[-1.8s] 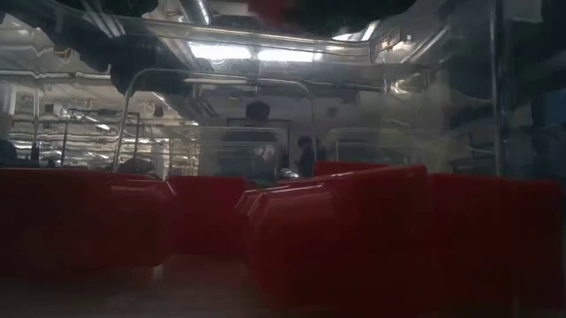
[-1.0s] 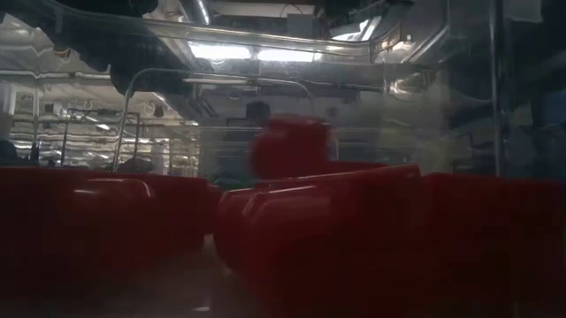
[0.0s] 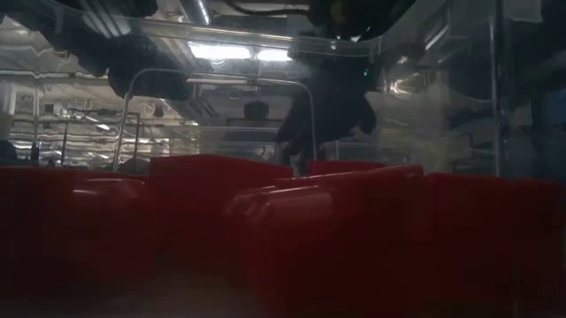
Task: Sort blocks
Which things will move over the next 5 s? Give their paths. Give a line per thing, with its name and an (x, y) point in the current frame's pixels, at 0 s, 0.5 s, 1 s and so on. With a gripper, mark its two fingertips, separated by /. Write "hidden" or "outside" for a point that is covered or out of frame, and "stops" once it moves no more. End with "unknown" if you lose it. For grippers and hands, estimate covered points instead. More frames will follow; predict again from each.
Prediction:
robot's left gripper: (188, 97)/(186, 85) (186, 101)/(184, 90) (187, 101)/(184, 90) (185, 104)/(183, 93) (186, 133)/(185, 128) (188, 152)/(189, 151) (188, 175)/(191, 179) (192, 183)/(196, 188) (191, 185)/(194, 190) (201, 199)/(202, 207) (208, 204)/(209, 212)
robot's right gripper: (285, 148)/(276, 137) (259, 163)/(251, 159) (255, 192)/(248, 186) (237, 180)/(235, 174) (229, 197)/(230, 188) (228, 194)/(233, 182) (231, 200)/(236, 187) (228, 199)/(233, 186) (224, 190)/(233, 177) (223, 193)/(231, 179) (223, 195)/(229, 185)

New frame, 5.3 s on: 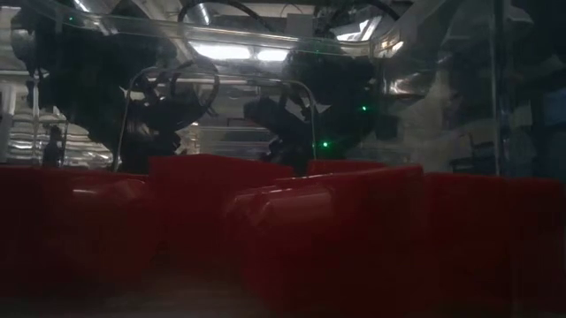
red rectangular block: (221, 208) (221, 208) (221, 208) (221, 208) (196, 208) (190, 208) stops
red angular block: hidden (241, 143) hidden hidden (170, 166) stops
robot's left gripper: (209, 202)/(211, 210) (188, 189)/(186, 196) (175, 157)/(172, 161) (176, 156)/(174, 160) (177, 156)/(175, 159) (182, 156)/(184, 158) (182, 155)/(184, 158) (188, 150)/(191, 152) stops
robot's right gripper: (230, 206)/(233, 198) (241, 158)/(243, 151) outside outside outside (282, 88)/(281, 79) (260, 156)/(260, 143) (258, 183)/(258, 171) (292, 187)/(288, 175) (340, 181)/(334, 171) (331, 180)/(328, 174)

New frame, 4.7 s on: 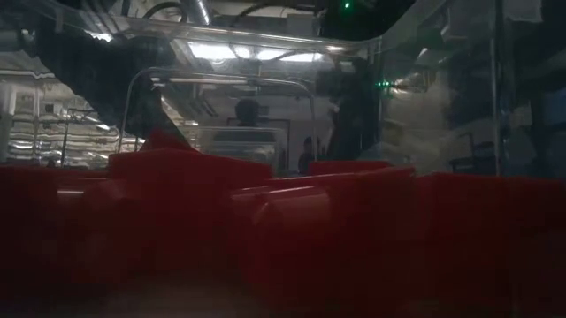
robot's right gripper: (331, 166)/(328, 158) (328, 180)/(327, 173) (330, 197)/(330, 189) (332, 202)/(333, 192) (337, 207)/(337, 203) (337, 202)/(336, 200) (333, 176)/(331, 174) (313, 121)/(313, 121) (306, 121)/(304, 117) (296, 176)/(300, 163) (292, 192)/(299, 181)

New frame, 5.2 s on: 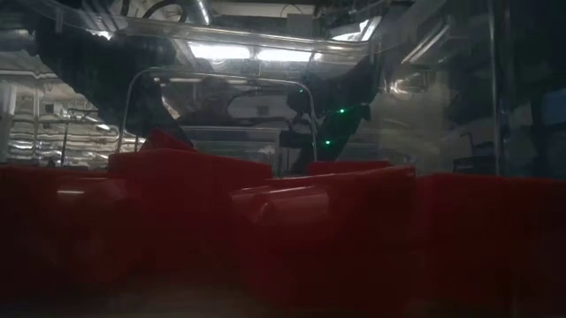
red rectangular block: (190, 208) (190, 208) (190, 208) (190, 208) (190, 208) (186, 209) (176, 209) (166, 210) stops
red plastic block: hidden hidden hidden hidden (297, 103) (307, 60) (327, 117) (348, 174) (352, 185) stops
glossy red studded block: (53, 225) (53, 225) (53, 225) (53, 225) (53, 225) (48, 225) (35, 225) (22, 225) stops
robot's left gripper: (190, 149)/(192, 149) (190, 149)/(192, 150) (190, 149)/(192, 150) (189, 149)/(192, 150) (190, 149)/(192, 150) (191, 148)/(193, 148) (201, 137)/(204, 135) (179, 113)/(182, 100) (106, 142)/(94, 129) (95, 153)/(82, 142) (54, 169)/(24, 164)
robot's right gripper: (289, 200)/(297, 190) (290, 199)/(294, 193) (291, 194)/(294, 188) (294, 179)/(296, 174) (303, 120)/(300, 117) outside outside/(330, 0) (496, 36)/(424, 41) (484, 126)/(434, 116) (479, 145)/(431, 127) (483, 169)/(432, 145)

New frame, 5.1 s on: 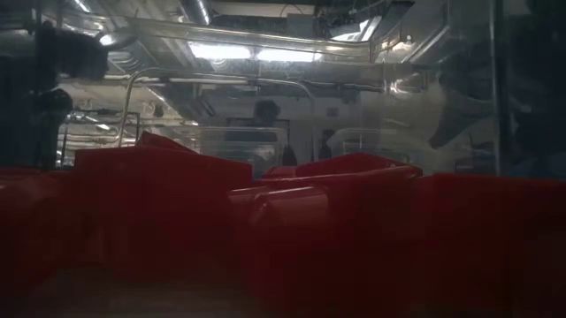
long red studded block: hidden hidden hidden hidden hidden hidden hidden (141, 12) hidden (260, 97) (269, 101)
robot's left gripper: (51, 171)/(17, 169) (55, 194)/(15, 204) (62, 195)/(45, 202) (82, 186)/(74, 192) (93, 181)/(88, 186) (99, 173)/(99, 174) (125, 85)/(125, 85) outside outside outside outside
robot's right gripper: (483, 169)/(432, 145) (482, 167)/(433, 146) (482, 166)/(433, 145) (481, 167)/(432, 145) (480, 165)/(432, 144) (481, 162)/(431, 143) (488, 163)/(434, 144) (489, 164)/(434, 145) (481, 158)/(430, 140) (477, 157)/(429, 139) (476, 156)/(428, 139)

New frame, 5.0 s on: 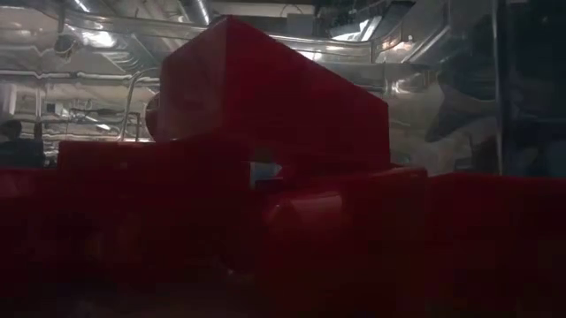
robot's left gripper: outside outside (93, 59)/(84, 30) outside outside outside (25, 179)/outside (15, 185)/(3, 189) (33, 182)/(33, 182) (33, 174)/(33, 174) (60, 92)/(60, 92)

